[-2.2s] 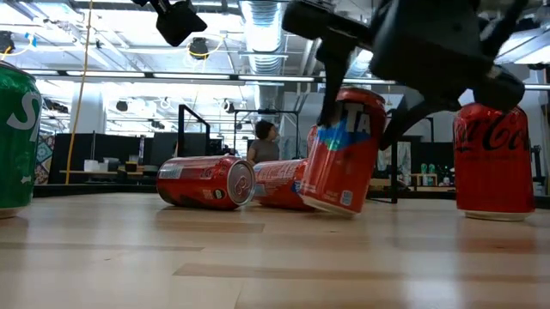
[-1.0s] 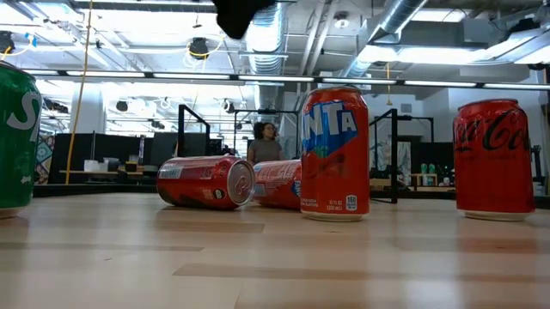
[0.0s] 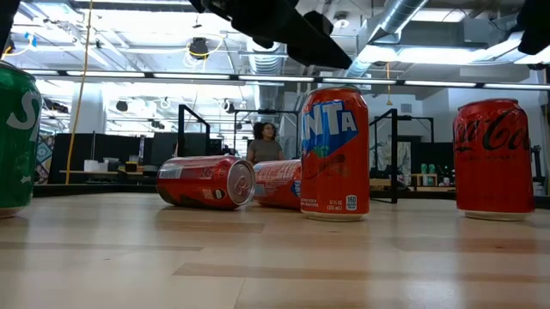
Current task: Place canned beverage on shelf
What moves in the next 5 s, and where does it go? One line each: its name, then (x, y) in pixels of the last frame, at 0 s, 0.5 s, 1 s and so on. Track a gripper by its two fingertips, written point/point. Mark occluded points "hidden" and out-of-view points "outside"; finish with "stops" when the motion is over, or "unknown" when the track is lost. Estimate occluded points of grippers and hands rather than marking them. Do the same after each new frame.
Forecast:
orange Fanta can: (335, 154) (335, 153) (334, 153) (333, 152) (320, 131) (288, 84) (255, 91) (235, 123) (225, 136) (223, 136) (226, 146)
robot's left gripper: (349, 67)/(324, 46) (350, 104)/(328, 90) (347, 128)/(326, 116) (345, 126)/(333, 113) (329, 116)/(324, 91) (291, 52)/(295, 35) (250, 78)/(260, 72) (230, 113)/(239, 110) (224, 119)/(232, 117) (221, 120)/(230, 117) (222, 135)/(232, 132)
robot's right gripper: (522, 37)/(523, 51) (514, 39)/(515, 53) (512, 38)/(512, 53) (512, 38)/(512, 53) (513, 44)/(512, 57) (506, 98)/(514, 100) (483, 101)/(498, 102) (464, 99)/(482, 99) (450, 106)/(466, 101) (441, 105)/(459, 100) (438, 104)/(457, 99)

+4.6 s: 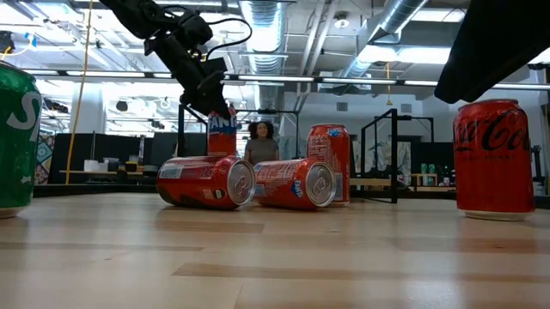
orange Fanta can: (223, 136) (227, 149) (227, 150) (227, 150) (227, 150) (227, 150) (227, 150) (227, 150) (227, 150) (225, 150) (222, 150)
robot's left gripper: (220, 120)/(229, 117) (222, 135)/(232, 133) (224, 132)/(237, 128) (222, 112)/(234, 106) (200, 34)/(210, 13) outside outside outside outside outside outside
robot's right gripper: (439, 104)/(458, 99) (438, 104)/(457, 99) (440, 103)/(458, 99) (429, 98)/(449, 96) (299, 67)/(315, 60) (196, 58)/(197, 58) (240, 113)/(240, 113) (234, 136)/(234, 136) (241, 138)/(241, 138) (240, 133)/(240, 133) (234, 127)/(234, 127)

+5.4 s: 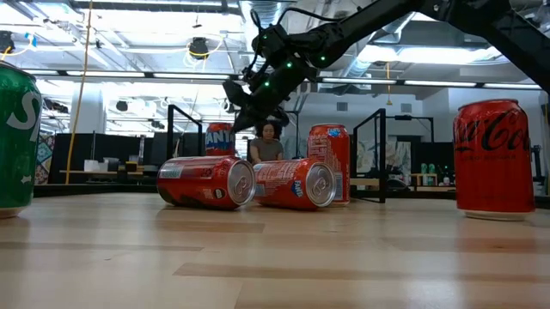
robot's right gripper: (234, 127)/(234, 127) (237, 124)/(237, 124) (234, 122)/(234, 122) (234, 121)/(234, 121) (235, 134)/(235, 134) (229, 142)/(229, 142) (234, 137)/(234, 137) (275, 32)/(275, 32) outside outside outside

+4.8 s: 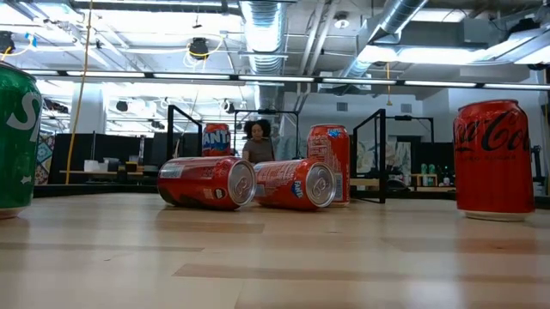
robot's right gripper: outside outside outside outside outside outside (331, 13)/(331, 20) (339, 62)/(343, 71) (321, 81)/(333, 91) (307, 118)/(323, 123) (305, 134)/(322, 136)

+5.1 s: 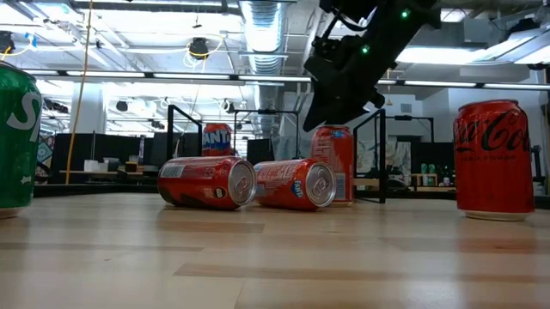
orange Fanta can: (333, 166) (339, 166) (339, 166) (339, 166) (339, 166) (341, 165) (343, 163) (393, 181) (426, 186) (418, 186) hidden
orange Fanta can: (293, 184) (293, 184) (293, 184) (293, 184) (293, 184) (291, 184) (288, 184) (273, 184) (267, 184) (272, 184) (280, 184)
robot's right gripper: (310, 134)/(328, 136) (316, 90)/(333, 97) (343, 105)/(338, 105) (342, 105)/(335, 110) (339, 119)/(334, 122) (338, 141)/(337, 142) (328, 104)/(334, 120) (370, 101)/(342, 106) (462, 152)/(389, 154) (458, 196)/(385, 196) (406, 189)/(365, 182)

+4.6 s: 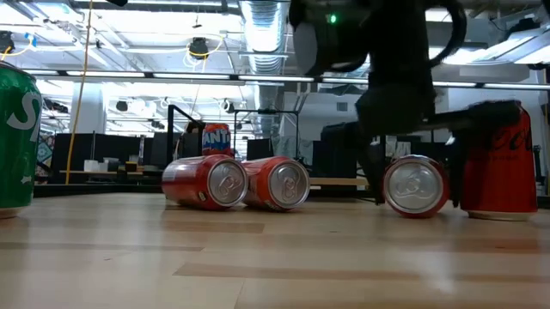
orange Fanta can: (273, 184) (282, 184) (291, 184) (296, 184) stops
robot's right gripper: (453, 205)/(387, 203) (370, 158)/(336, 155) outside outside outside outside outside outside outside outside outside

